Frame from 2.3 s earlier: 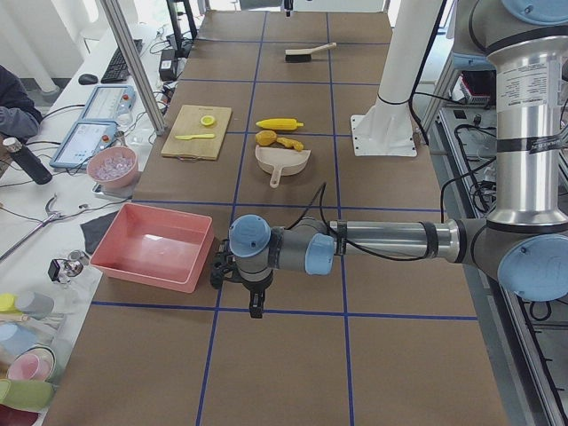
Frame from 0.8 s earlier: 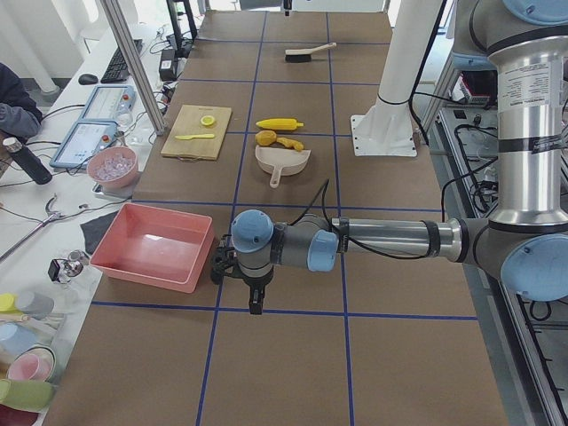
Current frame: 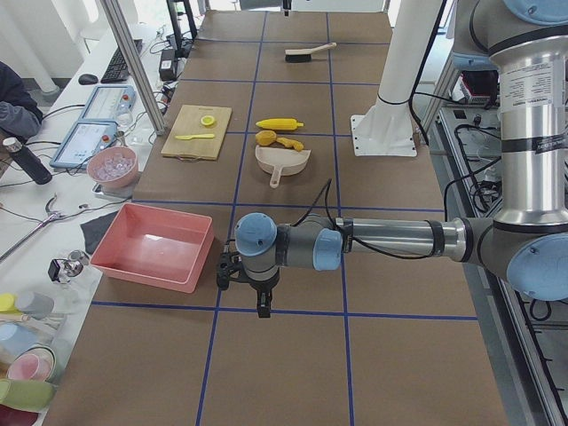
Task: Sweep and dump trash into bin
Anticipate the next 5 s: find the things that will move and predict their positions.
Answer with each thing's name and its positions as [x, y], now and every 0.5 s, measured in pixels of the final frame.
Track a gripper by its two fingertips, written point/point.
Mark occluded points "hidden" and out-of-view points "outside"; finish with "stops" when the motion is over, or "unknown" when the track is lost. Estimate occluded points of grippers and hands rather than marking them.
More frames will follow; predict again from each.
robot's left gripper: [267, 310]/[268, 279] [266, 311]/[268, 279] [266, 311]/[269, 279] [266, 309]/[268, 278] [265, 306]/[267, 275] [270, 303]/[272, 272] [271, 304]/[273, 273] [270, 304]/[273, 273] [261, 287]/[269, 257] [259, 242]/[276, 221] [285, 193]/[305, 179]
robot's right gripper: [287, 12]/[290, 6] [285, 13]/[288, 6] [284, 13]/[286, 7] [287, 15]/[287, 8] [300, 21]/[299, 13] [308, 32]/[306, 25] [316, 39]/[315, 32] [322, 49]/[320, 40] [324, 49]/[322, 40] [325, 51]/[322, 43] [325, 51]/[324, 48]

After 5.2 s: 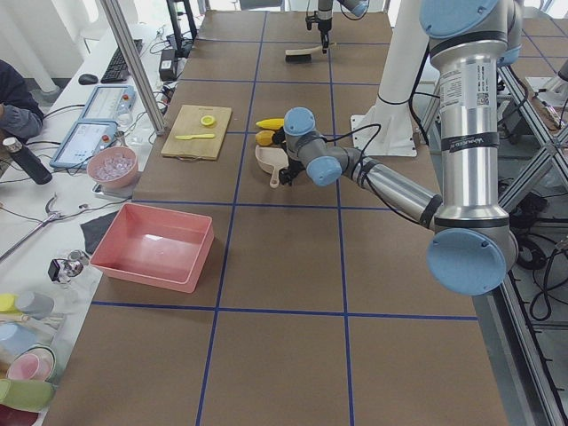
beige brush with black bristles: [306, 53] [298, 50] [276, 49] [262, 57] [260, 70] [274, 85] [287, 99] [285, 109] [283, 119] [286, 125] [289, 130]
yellow corn cob: [279, 124] [279, 124] [279, 124] [279, 124] [279, 124] [279, 124] [279, 124] [278, 125] [278, 126] [280, 132] [281, 138]
robot's left gripper: [290, 182]/[312, 170] [272, 173]/[296, 174] [260, 164]/[284, 168] [262, 179]/[285, 182] [269, 177]/[292, 181] [273, 172]/[296, 176] [268, 175]/[291, 179] [267, 177]/[289, 180] stops
robot's right gripper: [325, 50]/[324, 48] [319, 48]/[318, 46] [294, 47]/[294, 44] [279, 50]/[278, 47] [281, 65]/[280, 62] [292, 81]/[292, 78] [311, 97]/[311, 94] [312, 107]/[312, 104] [305, 120]/[305, 117] [306, 129]/[306, 125] [316, 135]/[316, 132]

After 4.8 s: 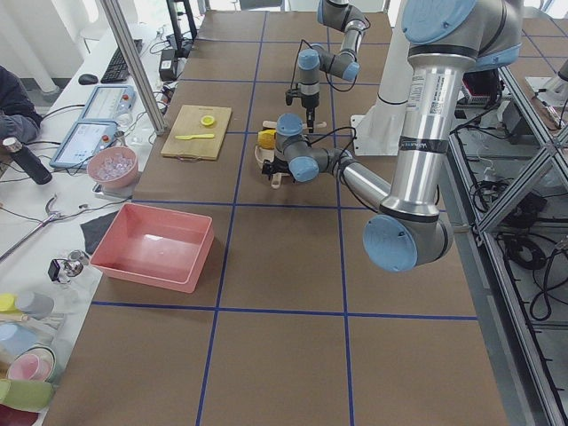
beige brush with black bristles: [288, 129] [290, 133] [291, 138] [292, 142] [293, 145] [294, 140] [294, 136] [295, 130] [292, 112] [287, 88] [289, 75]
beige dustpan: [282, 163] [282, 164] [282, 164] [282, 164] [281, 166] [281, 166] [281, 166] [281, 166] [278, 165] [273, 163] [268, 157]
yellow corn cob: [280, 136] [281, 141] [281, 147] [281, 152] [282, 154] [282, 154] [281, 154] [281, 154] [278, 153] [272, 150] [267, 143]
brown potato: [267, 143] [267, 148] [268, 154] [268, 158] [267, 160] [267, 160] [267, 160] [267, 160] [265, 160] [261, 161] [258, 155]
robot's left gripper: [270, 178]/[293, 181] [270, 179]/[292, 181] [270, 178]/[292, 180] [274, 178]/[296, 179] [270, 180]/[292, 181] [267, 182]/[288, 183] [267, 182]/[286, 183] [267, 183]/[284, 183] [269, 184]/[281, 185] [271, 185]/[279, 185] [268, 183]/[277, 183]
robot's right gripper: [313, 133]/[313, 129] [317, 139]/[318, 136] [317, 144]/[317, 141] [317, 146]/[317, 144] [316, 148]/[316, 145] [315, 147]/[316, 144] [317, 140]/[318, 137] [319, 135]/[319, 133] [317, 118]/[317, 115] [312, 91]/[312, 88] [310, 69]/[309, 66]

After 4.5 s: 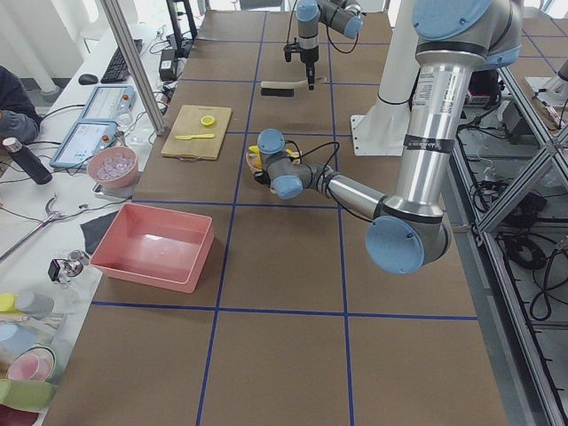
beige brush with black bristles: [287, 87] [289, 74] [291, 62] [290, 57] [288, 56] [288, 56] [285, 59] [283, 63] [281, 66] stops
beige dustpan: [272, 162] [268, 157] [264, 151] [242, 163] [213, 184] [192, 241] [178, 254] [165, 262] [155, 263] [153, 250] [156, 235]
yellow corn cob: [272, 150] [266, 143] [261, 136] [238, 146] [209, 163] [184, 222] [169, 234] [155, 240] [149, 242] [154, 234] [160, 227]
brown potato: [261, 162] [257, 155] [254, 148] [234, 159] [209, 178] [185, 243] [170, 253] [155, 257] [144, 256] [141, 244] [138, 233]
yellow-brown ginger root: hidden hidden hidden hidden [229, 180] [209, 237] [195, 245] [182, 249] [175, 252] [179, 255] [183, 258]
robot's left gripper: [271, 185]/[279, 185] [268, 182]/[277, 182] [267, 172]/[275, 172] [255, 171]/[264, 169] [235, 202]/[245, 199] [228, 255]/[236, 247] [218, 286]/[226, 277] [196, 279]/[205, 270] [193, 258]/[203, 252] [192, 257]/[203, 252] [181, 235]/[193, 230]
robot's right gripper: [312, 90]/[312, 87] [310, 68]/[309, 65] [314, 58]/[313, 55] [313, 53]/[312, 49] [309, 54]/[308, 51] [308, 54]/[307, 51] [306, 55]/[306, 52] [302, 63]/[302, 60] [302, 66]/[302, 63] stops

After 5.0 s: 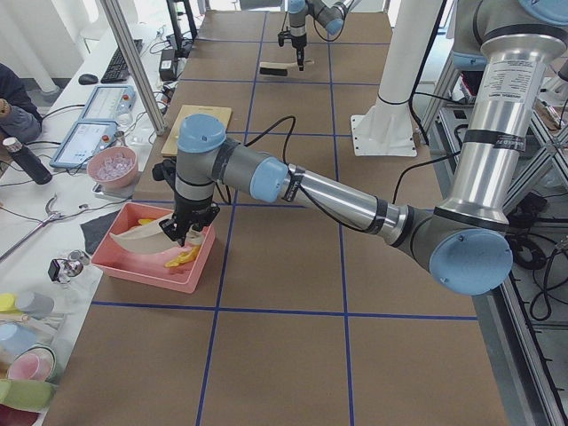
beige dustpan: [151, 238] [199, 204] [247, 171] [287, 143] [286, 146] [285, 148] [284, 152] stops
robot's left gripper: [181, 240]/[193, 234] [205, 192]/[216, 190] [251, 161]/[260, 162] [275, 155]/[283, 157] [275, 159]/[284, 160] [275, 163]/[283, 164] [274, 163]/[284, 164] [268, 156]/[290, 158] [257, 168]/[280, 163] [246, 222]/[262, 202] [246, 287]/[249, 259]
robot's right gripper: [302, 68]/[302, 65] [304, 69]/[304, 66] [307, 71]/[307, 68] [308, 72]/[308, 63] [299, 62]/[300, 53] [283, 35]/[283, 26] [273, 20]/[274, 10] [271, 16]/[275, 7] [271, 18]/[275, 9] [273, 19]/[275, 10] [274, 8]/[276, 0]

